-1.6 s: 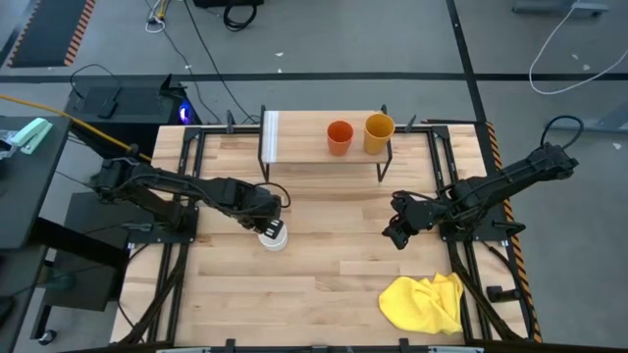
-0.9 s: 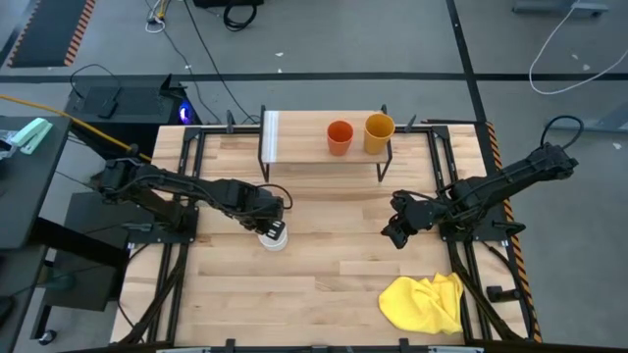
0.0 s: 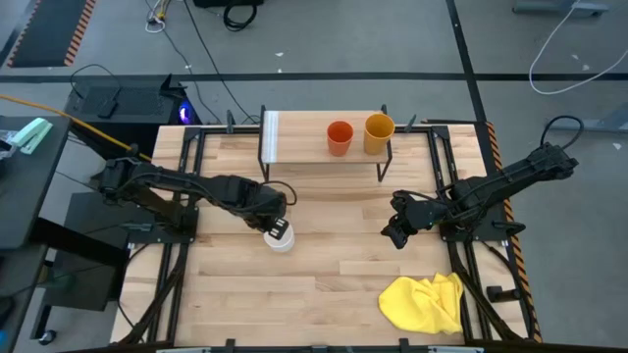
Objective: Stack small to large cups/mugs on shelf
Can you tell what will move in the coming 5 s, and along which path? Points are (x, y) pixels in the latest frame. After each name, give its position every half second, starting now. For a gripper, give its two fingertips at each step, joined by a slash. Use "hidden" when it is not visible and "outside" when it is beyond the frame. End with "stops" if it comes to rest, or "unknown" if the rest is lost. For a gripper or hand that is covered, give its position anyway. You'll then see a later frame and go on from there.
white mug: (279, 236) (286, 194) (293, 153) (293, 140) stops
robot's left gripper: (268, 226)/(268, 226) (266, 182)/(266, 182) (274, 137)/(274, 137) (278, 125)/(278, 125) (281, 130)/(281, 130) (280, 129)/(280, 129) (282, 131)/(282, 131) (281, 129)/(283, 130) (277, 123)/(279, 124) (266, 125)/(269, 127) (264, 142)/(266, 144)

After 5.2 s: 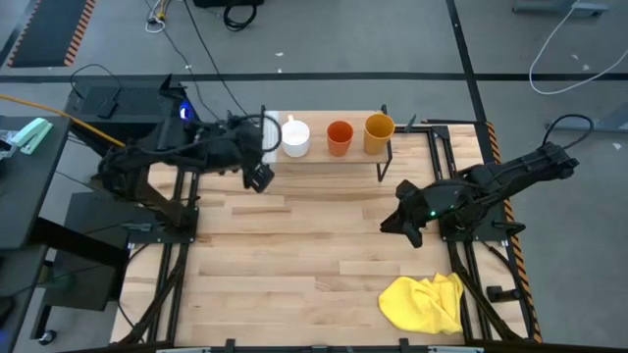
robot's left gripper: (260, 152)/(262, 154) (243, 158)/(244, 159) (249, 179)/(249, 179) (254, 189)/(254, 189) (231, 162)/(232, 163) (210, 153)/(210, 154) (208, 163)/(209, 163) (215, 170)/(215, 171) (206, 166)/(206, 167) (216, 177)/(216, 178) (217, 178)/(217, 179)
robot's right gripper: (380, 231)/(381, 227) (391, 226)/(390, 221) (408, 211)/(405, 207) (428, 215)/(421, 212) (464, 199)/(456, 194) (480, 191)/(471, 187) (476, 196)/(467, 192) (472, 203)/(463, 198) (476, 206)/(467, 202) (483, 203)/(475, 199) (511, 206)/(503, 201)

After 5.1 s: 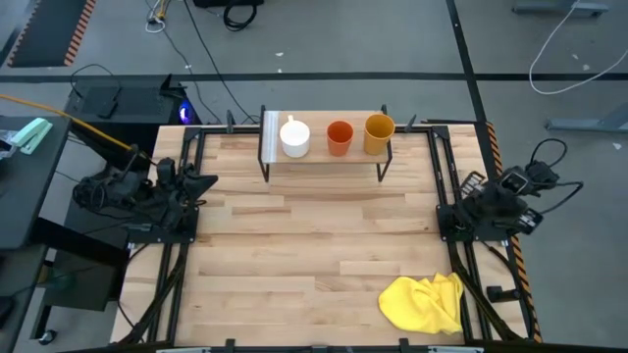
robot's left gripper: (217, 178)/(217, 179) (217, 178)/(217, 179) (217, 178)/(217, 179) (220, 181)/(220, 181) (227, 194)/(227, 195) (230, 207)/(229, 209) (232, 209)/(232, 210) (236, 218)/(235, 219) (239, 221)/(238, 223) stops
robot's right gripper: (518, 208)/(510, 203) (537, 207)/(529, 201) (545, 206)/(538, 200) (525, 203)/(517, 196) (482, 216)/(474, 210) (436, 228)/(430, 222) (427, 229)/(422, 224) (422, 233)/(417, 227) (410, 242)/(406, 236) stops

